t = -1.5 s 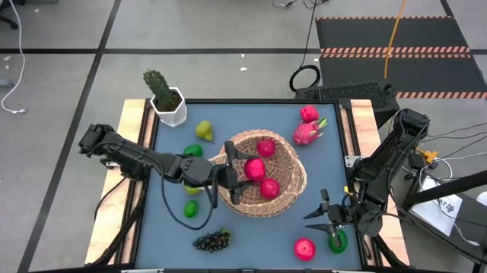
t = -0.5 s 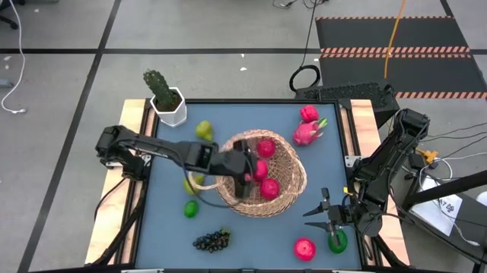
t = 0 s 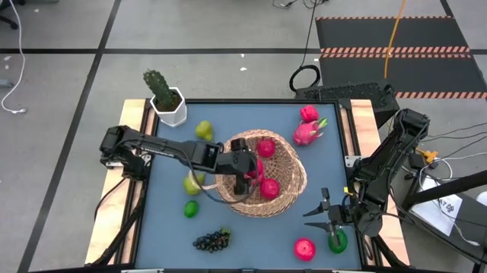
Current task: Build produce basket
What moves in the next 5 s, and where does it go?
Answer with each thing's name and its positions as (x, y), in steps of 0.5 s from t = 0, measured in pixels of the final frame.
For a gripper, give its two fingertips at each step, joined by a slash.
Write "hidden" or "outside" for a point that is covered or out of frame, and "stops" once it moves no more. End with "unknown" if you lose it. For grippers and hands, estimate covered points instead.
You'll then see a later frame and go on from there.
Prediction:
dark red apple: (253, 168) hidden hidden hidden (236, 155) stops
robot's left gripper: (255, 158)/(257, 176) (252, 155)/(253, 172) (249, 152)/(251, 174) (246, 150)/(249, 173) (230, 169)/(232, 188) (223, 173)/(227, 190) (223, 174)/(226, 192) (218, 181)/(222, 198) (223, 177)/(227, 195) stops
robot's right gripper: (304, 224)/(303, 217) (305, 224)/(303, 217) (305, 224)/(303, 217) (305, 224)/(303, 217) (306, 234)/(304, 227) (311, 251)/(309, 243) (307, 259)/(304, 240) (305, 254)/(302, 234) (302, 260)/(298, 240) (306, 260)/(301, 237) (306, 261)/(301, 239)

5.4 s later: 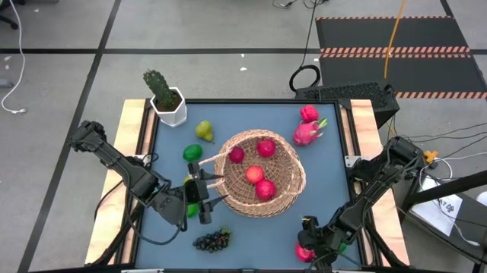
bright red apple: (306, 251) (305, 255) (291, 252) (285, 243) (293, 226) (305, 214) (318, 199) (319, 198) stops
robot's right gripper: (306, 261)/(301, 240) (305, 267)/(300, 245) (292, 264)/(285, 241) (291, 257)/(280, 231) (300, 241)/(292, 213) (309, 232)/(303, 204) (323, 215)/(320, 185) (322, 215)/(320, 185) (321, 214)/(322, 185) (317, 212)/(326, 188) (315, 209)/(328, 190)

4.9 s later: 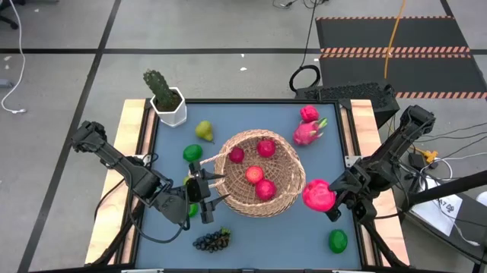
bright red apple: (319, 195) (319, 196) (319, 198) (317, 204) (317, 205) (317, 205) (317, 205) (313, 200) (296, 180) (278, 160) (259, 148)
robot's left gripper: (226, 177)/(230, 194) (226, 177)/(230, 194) (232, 187)/(235, 204) (234, 199)/(236, 218) (234, 201)/(236, 220) (235, 198)/(237, 217) (236, 194)/(239, 212) (237, 192)/(240, 210) stops
robot's right gripper: (315, 209)/(328, 190) (316, 210)/(327, 189) (321, 215)/(321, 185) (326, 216)/(312, 190) (327, 216)/(311, 191) (327, 216)/(311, 191) (327, 215)/(311, 190) (322, 212)/(310, 185) (306, 190)/(304, 164) (276, 172)/(283, 147) (253, 157)/(263, 133)

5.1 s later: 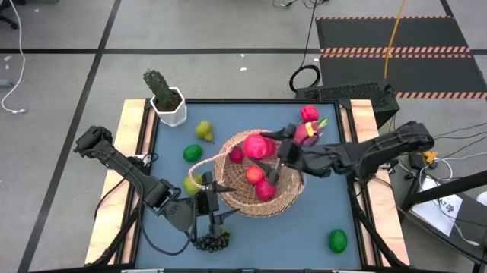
bright red apple: (256, 146) (250, 159) (246, 171) (242, 183) (238, 182) (233, 172) stops
robot's left gripper: (238, 190)/(240, 209) (237, 191)/(240, 209) (237, 191)/(240, 209) (237, 191)/(240, 209) (237, 193)/(239, 211) (239, 188)/(241, 206) (242, 181)/(245, 199) (239, 194)/(241, 214) (241, 175)/(245, 193) (237, 157)/(242, 175) (240, 159)/(244, 176)
robot's right gripper: (251, 158)/(260, 135) (246, 169)/(253, 147) (249, 174)/(253, 151) (247, 181)/(249, 157) (271, 209)/(270, 181) (294, 215)/(293, 186) (300, 206)/(302, 176) (309, 159)/(323, 134) (319, 124)/(338, 105) (327, 97)/(349, 78) (302, 93)/(321, 77)

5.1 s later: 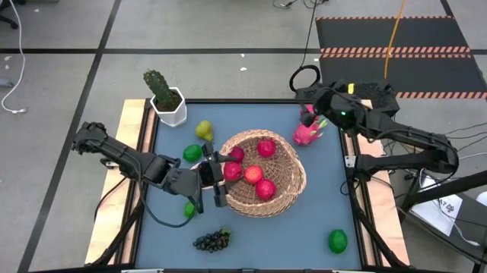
robot's right gripper: (299, 99)/(316, 84) (296, 95)/(310, 82) (298, 107)/(310, 96) (297, 112)/(310, 101) (297, 115)/(310, 103) (299, 116)/(312, 103) (299, 118)/(312, 105) (300, 117)/(312, 106) (301, 117)/(310, 107) (303, 112)/(314, 102) (303, 111)/(314, 101)

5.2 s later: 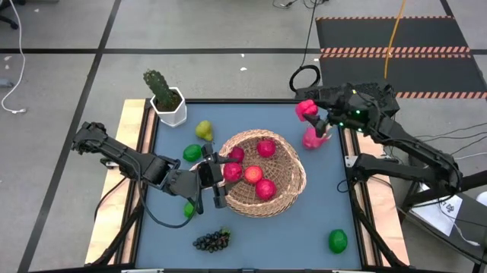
red bell pepper: (307, 110) (302, 121) (299, 138) (294, 146) (290, 147) (285, 149) (283, 149) (283, 151) (281, 154) (280, 157) (279, 159)
robot's left gripper: (239, 160)/(244, 178) (241, 160)/(245, 178) (257, 156)/(263, 173) (270, 149)/(276, 164) (270, 146)/(276, 161) (270, 147)/(276, 161) (270, 150)/(272, 155) (270, 152)/(271, 154) (270, 156)/(271, 158) (269, 158)/(270, 160) (264, 162)/(264, 164)
robot's right gripper: (303, 114)/(311, 103) (305, 125)/(303, 111) (308, 143)/(299, 128) (303, 151)/(294, 136) (294, 154)/(286, 139) (291, 154)/(283, 139) (290, 154)/(283, 139) (289, 155)/(282, 140) (291, 161)/(283, 142) (299, 164)/(289, 144) (304, 167)/(292, 147)

